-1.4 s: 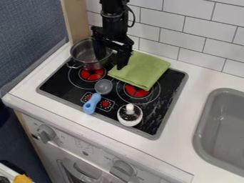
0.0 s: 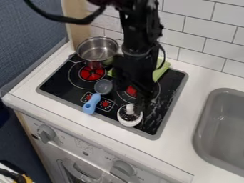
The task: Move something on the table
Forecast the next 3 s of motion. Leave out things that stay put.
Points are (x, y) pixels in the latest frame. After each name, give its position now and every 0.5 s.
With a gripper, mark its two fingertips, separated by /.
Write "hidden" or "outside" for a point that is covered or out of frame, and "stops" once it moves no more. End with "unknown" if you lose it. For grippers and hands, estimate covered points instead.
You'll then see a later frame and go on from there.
white toy mushroom: (130, 115) (130, 115) (130, 114) (136, 87) (141, 66) (140, 61) (139, 61)
black robot gripper: (120, 92)/(138, 113) (122, 103)/(139, 121) (127, 109)/(140, 122) (132, 83)/(147, 93) (136, 64)/(151, 72) (136, 59)/(150, 66) (135, 59)/(148, 66)

